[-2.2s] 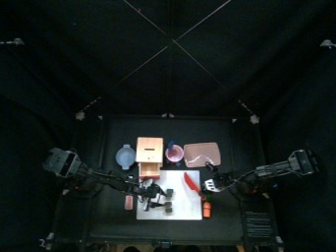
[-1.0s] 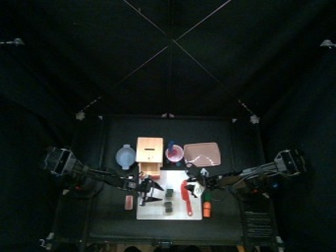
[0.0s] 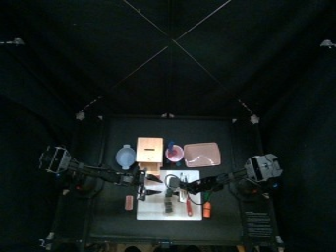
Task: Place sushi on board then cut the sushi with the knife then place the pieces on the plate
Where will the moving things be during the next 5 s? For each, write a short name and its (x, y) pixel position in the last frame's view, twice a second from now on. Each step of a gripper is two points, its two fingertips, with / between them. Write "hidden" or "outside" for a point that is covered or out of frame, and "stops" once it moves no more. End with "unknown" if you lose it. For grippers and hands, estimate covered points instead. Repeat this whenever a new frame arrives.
dark green sushi piece: (170, 191) (170, 191) (170, 191) (170, 191) (170, 190) (173, 187) (187, 173) (192, 155) stops
right gripper: (170, 193)/(170, 186) (170, 194)/(170, 186) (169, 193)/(170, 187) (169, 193)/(170, 188) (169, 193)/(170, 188) (172, 189)/(173, 185) (186, 175)/(188, 171) (190, 156)/(193, 153) (189, 158)/(193, 154) (189, 174)/(193, 167) (177, 194)/(178, 187)

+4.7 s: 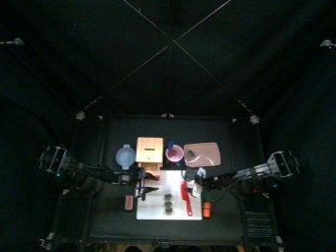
dark green sushi piece: (168, 197) (168, 197) (168, 197) (168, 197) (170, 195) (178, 184) (188, 168) (198, 153) stops
right gripper: (185, 189)/(186, 181) (173, 197)/(173, 190) (169, 200)/(170, 193) (168, 199)/(169, 194) (170, 197)/(170, 192) (177, 186)/(178, 182) (187, 170)/(189, 167) (196, 155)/(200, 151) (195, 163)/(198, 159) (192, 177)/(193, 171) (188, 190)/(189, 183)

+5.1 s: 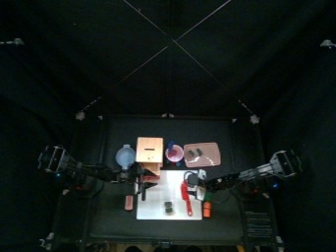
dark green sushi piece: (168, 204) (168, 204) (168, 204) (169, 202) (172, 198) (184, 182) (206, 160) (208, 149) stops
right gripper: (187, 193)/(188, 185) (174, 202)/(175, 194) (168, 206)/(169, 200) (169, 204)/(169, 199) (171, 200)/(172, 196) (184, 184)/(185, 180) (204, 162)/(207, 158) (206, 151)/(209, 148) (204, 154)/(208, 150) (194, 172)/(197, 166) (183, 190)/(185, 182)

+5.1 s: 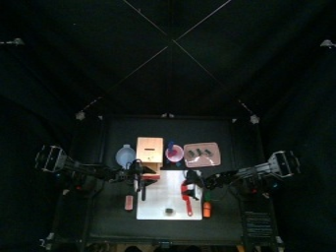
dark green sushi piece: (169, 210) (169, 210) (169, 210) (172, 206) (188, 182) (208, 161) (213, 151) (216, 151) stops
right gripper: (182, 193)/(183, 184) (169, 213)/(170, 204) (168, 213)/(169, 206) (171, 208)/(172, 203) (187, 184)/(189, 180) (206, 163)/(210, 160) (211, 153)/(215, 149) (215, 153)/(218, 150) (214, 154)/(218, 151) (210, 156)/(216, 150) (205, 159)/(211, 154)

